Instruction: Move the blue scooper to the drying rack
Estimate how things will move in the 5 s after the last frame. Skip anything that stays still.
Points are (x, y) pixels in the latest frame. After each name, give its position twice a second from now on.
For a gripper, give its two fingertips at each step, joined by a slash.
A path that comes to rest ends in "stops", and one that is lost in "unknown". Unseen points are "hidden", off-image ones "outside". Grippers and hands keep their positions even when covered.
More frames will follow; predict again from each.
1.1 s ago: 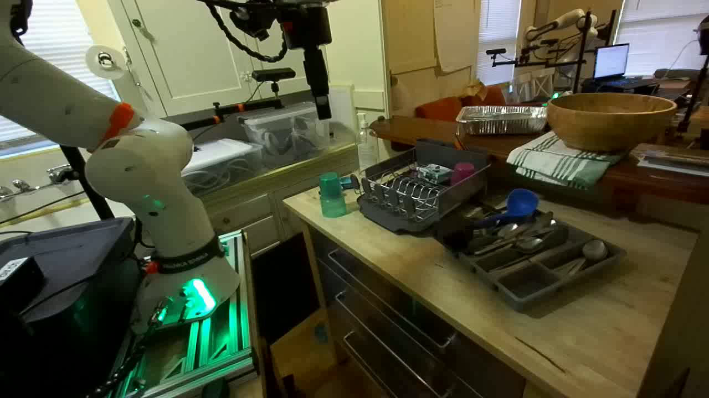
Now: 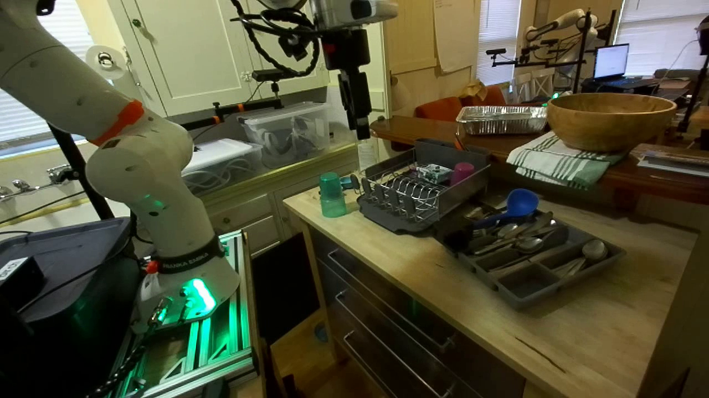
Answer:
gripper: (364, 139)/(355, 131) (394, 160)/(379, 151) (396, 161)/(381, 152) (423, 192)/(400, 181) (451, 210)/(424, 199) (455, 223)/(429, 209) (447, 237)/(422, 222) (455, 243)/(429, 228) (447, 240)/(431, 229) (450, 238)/(436, 227) (436, 223)/(422, 215)

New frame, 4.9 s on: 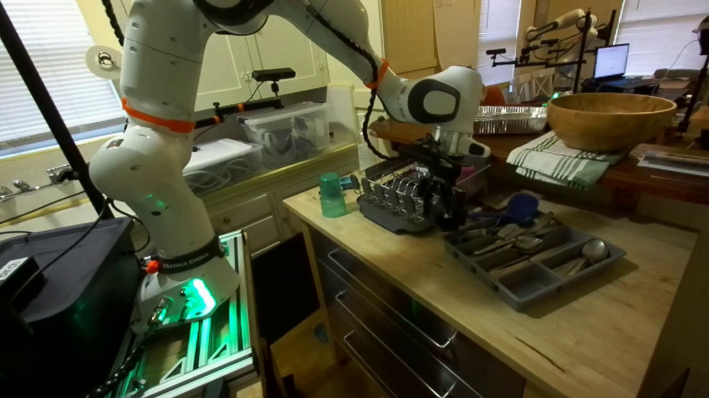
blue scooper: (495, 213) (480, 207) (469, 199) (458, 192) (434, 173) (426, 163) (425, 164) (423, 167) (420, 170) (422, 172) (426, 174)
gripper: (441, 227)/(427, 219) (424, 214)/(411, 207) (428, 212)/(415, 205) (410, 206)/(398, 199) (383, 184)/(371, 182) (385, 171)/(372, 171) (402, 180)/(387, 179) (410, 181)/(394, 181) (412, 182)/(393, 183) (421, 183)/(400, 186) (427, 183)/(394, 184)

